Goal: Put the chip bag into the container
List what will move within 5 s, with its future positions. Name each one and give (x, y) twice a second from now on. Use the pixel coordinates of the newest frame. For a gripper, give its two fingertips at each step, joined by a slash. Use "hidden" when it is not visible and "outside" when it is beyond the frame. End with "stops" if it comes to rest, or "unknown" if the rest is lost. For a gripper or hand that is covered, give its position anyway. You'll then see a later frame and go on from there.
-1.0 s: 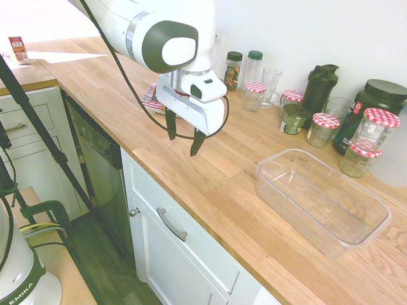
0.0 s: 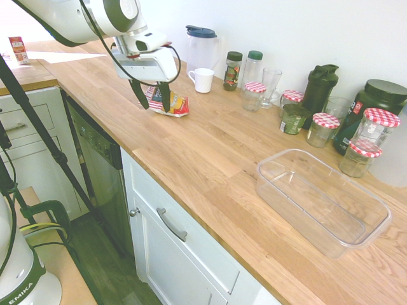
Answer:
colorful chip bag: (165, 101) (165, 101) (165, 101) (165, 101) (165, 103) (166, 101) (167, 99) (178, 79) (221, 76) (277, 111) (305, 141)
gripper: (168, 109)/(149, 106) (159, 96)/(140, 98) (157, 90)/(139, 95) (163, 92)/(147, 97) (164, 99)/(151, 104) (162, 108)/(154, 110) (160, 110)/(157, 111) (163, 85)/(163, 85) (209, 73)/(209, 73) (264, 112)/(264, 112) (296, 144)/(296, 144)

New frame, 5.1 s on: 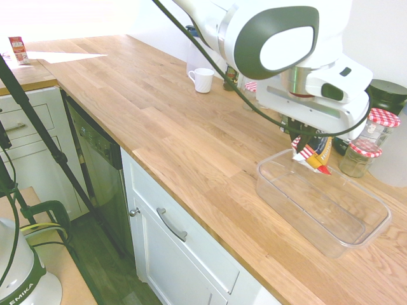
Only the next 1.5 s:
colorful chip bag: (312, 149) (315, 172) (315, 183) (315, 191)
gripper: (300, 151)/(300, 151) (304, 172)/(304, 172) (305, 193)/(305, 193) (303, 201)/(303, 201)

